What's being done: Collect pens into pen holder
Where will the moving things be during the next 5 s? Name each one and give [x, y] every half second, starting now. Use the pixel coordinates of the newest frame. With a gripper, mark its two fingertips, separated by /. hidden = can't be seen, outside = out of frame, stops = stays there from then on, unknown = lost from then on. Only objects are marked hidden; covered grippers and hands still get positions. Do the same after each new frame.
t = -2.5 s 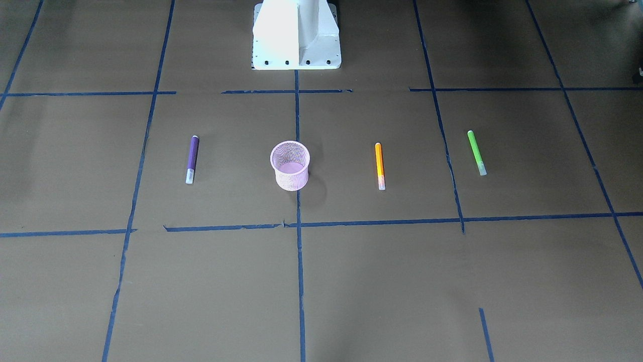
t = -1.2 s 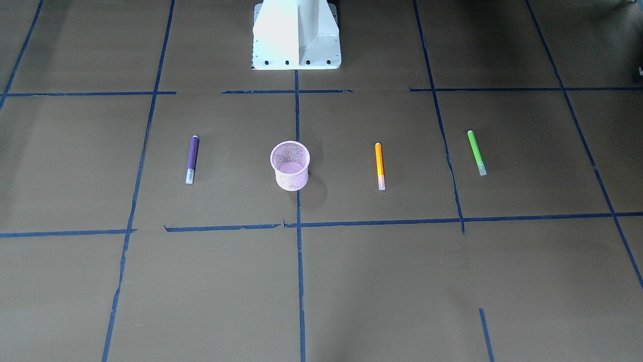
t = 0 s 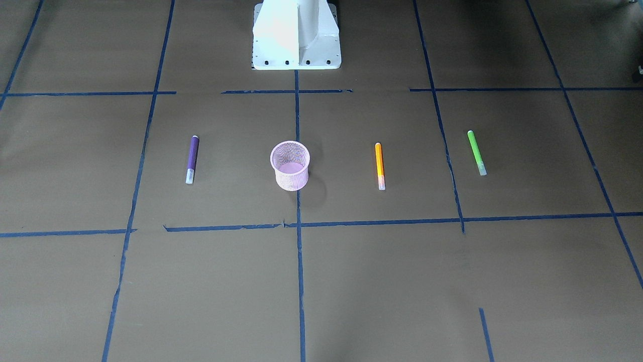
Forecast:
yellow pen: hidden hidden hidden hidden hidden hidden hidden [110, 204] [167, 194] [253, 179] [273, 159]
robot's left gripper: outside/[634, 79] outside/[634, 78] outside/[634, 78] outside/[634, 78] outside/[634, 78] outside/[638, 87] outside/[629, 101] [618, 127]/[578, 117] [599, 133]/[561, 124] [598, 139]/[560, 130] [597, 141]/[560, 131]
robot's right gripper: outside outside outside outside outside outside outside [70, 209]/[62, 211] [185, 208]/[177, 210] [254, 184]/[246, 186] [281, 159]/[274, 161]

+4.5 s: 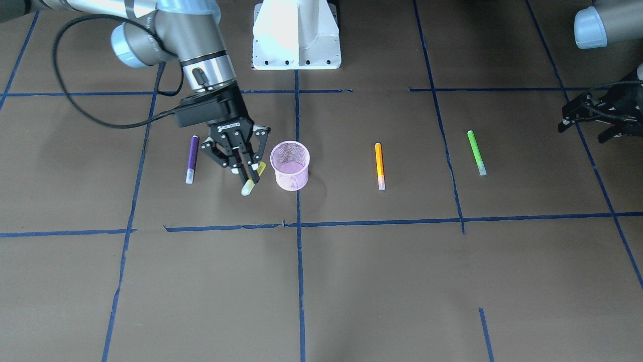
yellow pen: [253, 179] [273, 159] [282, 156] [285, 161] [287, 166] stops
robot's left gripper: [598, 139]/[560, 130] [597, 141]/[560, 131] [597, 141]/[560, 131] [596, 141]/[559, 131] [576, 141]/[541, 137] [528, 145]/[495, 149] [502, 152]/[474, 158] [491, 156]/[467, 160] [488, 158]/[469, 161] [486, 159]/[471, 162] [480, 159]/[475, 160]
robot's right gripper: [254, 184]/[246, 186] [281, 159]/[274, 161] [285, 154]/[278, 155] [292, 154]/[266, 159] [284, 159]/[245, 164] [234, 173]/[191, 177] [162, 182]/[115, 192] [147, 183]/[100, 193] stops

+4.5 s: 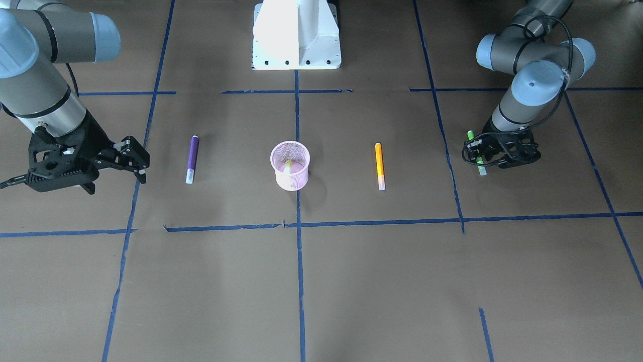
green pen: [476, 153] [470, 154] [463, 155] [426, 155] [372, 154] [331, 155] [314, 160] [297, 165] [291, 167] stops
robot's left gripper: [486, 159]/[471, 162] [480, 159]/[475, 160] [466, 158]/[460, 159] [429, 170]/[422, 169] [365, 165]/[357, 164] [322, 163]/[314, 162] [305, 170]/[297, 169] [305, 168]/[287, 166] [317, 147]/[278, 141] [355, 151]/[318, 145] [383, 156]/[347, 150]
robot's right gripper: [144, 181]/[97, 191] [143, 181]/[96, 191] [142, 181]/[95, 191] [139, 182]/[93, 193] [136, 182]/[91, 193] [135, 182]/[90, 193] [134, 182]/[89, 193] [134, 181]/[89, 192] [141, 179]/[96, 188] [183, 168]/[144, 170] [205, 162]/[174, 162]

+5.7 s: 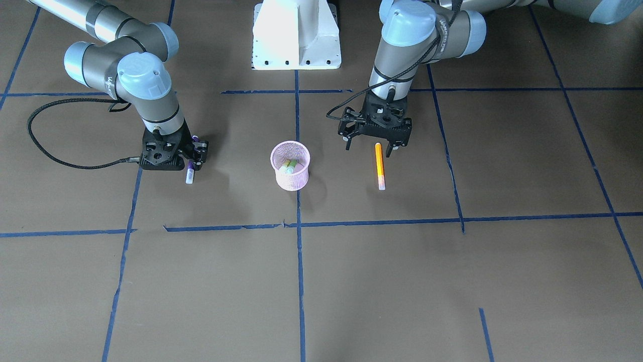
purple pen: [192, 160] [192, 160] [193, 161] [196, 161] [213, 161] [257, 162] [275, 160] [281, 157] [284, 162] stops
robot's left gripper: [385, 156]/[348, 149] [385, 154]/[348, 148] [386, 154]/[349, 148] [391, 157]/[355, 150] [401, 161]/[365, 154] [402, 162]/[367, 156] [405, 163]/[369, 157] [405, 164]/[369, 158] [405, 164]/[369, 159] [403, 172]/[369, 169] [392, 178]/[371, 177]
robot's right gripper: [198, 169]/[178, 168] [196, 169]/[182, 169] [197, 169]/[190, 169] [200, 165]/[193, 165] [217, 166]/[208, 166] [260, 168]/[252, 168] [285, 162]/[277, 162] [284, 160]/[276, 160] [295, 161]/[265, 160] [264, 165]/[222, 162] [234, 168]/[189, 167]

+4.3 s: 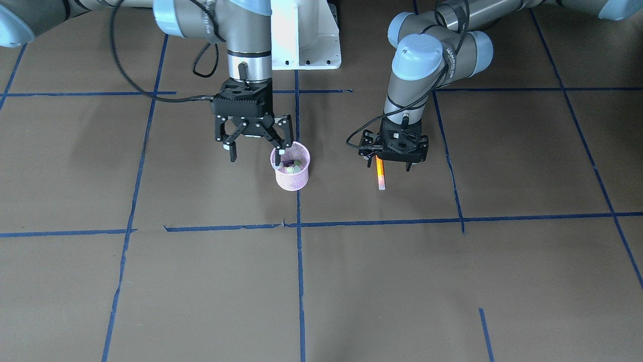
orange pen: [380, 166] [380, 166] [380, 166] [380, 166] [378, 165] [377, 164] [367, 161] [348, 158] [323, 157] [313, 161] [302, 162]
robot's left gripper: [405, 169]/[370, 165] [397, 175]/[369, 174] [390, 179]/[371, 179] [390, 179]/[372, 179] [383, 177]/[377, 177] [381, 175]/[375, 175] [378, 176]/[371, 176] [355, 164]/[348, 165] [333, 164]/[326, 165] [321, 169]/[315, 171] [318, 166]/[308, 168]
robot's right gripper: [280, 164]/[239, 161] [239, 167]/[194, 166] [232, 167]/[187, 166] [230, 165]/[186, 165] [230, 164]/[185, 164] [230, 163]/[186, 164] [225, 161]/[180, 162] [215, 161]/[169, 162] [212, 161]/[166, 162] stops

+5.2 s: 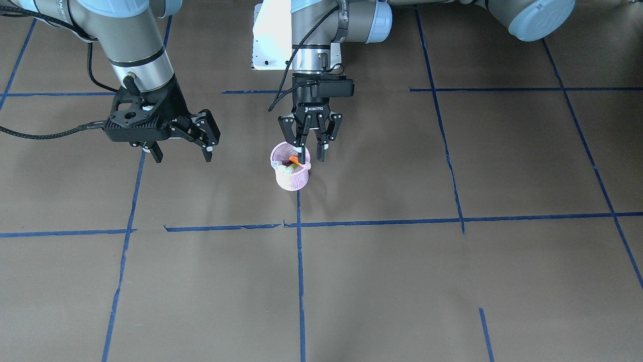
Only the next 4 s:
robot's left gripper: [318, 163]/[304, 165] [332, 146]/[294, 147] [381, 153]/[343, 152] [465, 167]/[425, 158] [585, 167]/[541, 153] outside/[622, 130] outside outside outside
robot's right gripper: [209, 159]/[163, 160] [207, 159]/[161, 161] [186, 158]/[140, 163] [117, 162]/[69, 173] [22, 154]/outside outside outside stops

